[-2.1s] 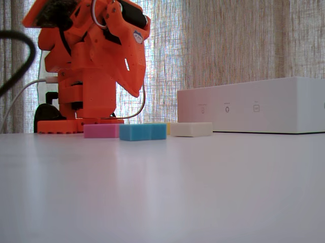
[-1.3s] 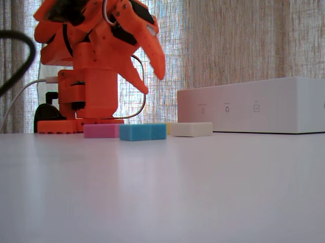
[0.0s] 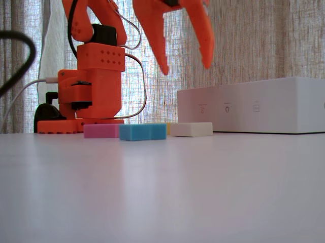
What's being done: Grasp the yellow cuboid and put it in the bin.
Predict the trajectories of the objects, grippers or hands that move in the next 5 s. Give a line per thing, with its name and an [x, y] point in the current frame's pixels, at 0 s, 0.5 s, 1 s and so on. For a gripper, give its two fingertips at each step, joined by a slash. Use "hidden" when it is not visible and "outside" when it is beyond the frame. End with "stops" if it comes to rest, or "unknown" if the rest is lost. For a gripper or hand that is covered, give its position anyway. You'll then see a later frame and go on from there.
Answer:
yellow cuboid: [156, 129] [156, 129] [156, 129] [155, 129] [216, 52] [252, 34] hidden hidden hidden hidden hidden
orange gripper: [166, 74]/[207, 68] [150, 115]/[189, 111] [137, 129]/[174, 128] [141, 129]/[168, 131] outside [244, 63]/[259, 49] [247, 72]/[274, 44] [249, 82]/[289, 39] outside [144, 68]/[147, 62] [138, 93]/[142, 86]

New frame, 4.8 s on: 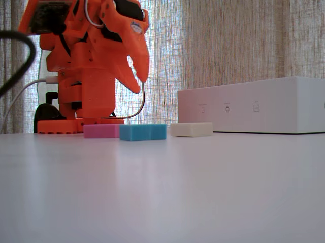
orange gripper: [138, 93]/[144, 82] [137, 94]/[139, 92] stops

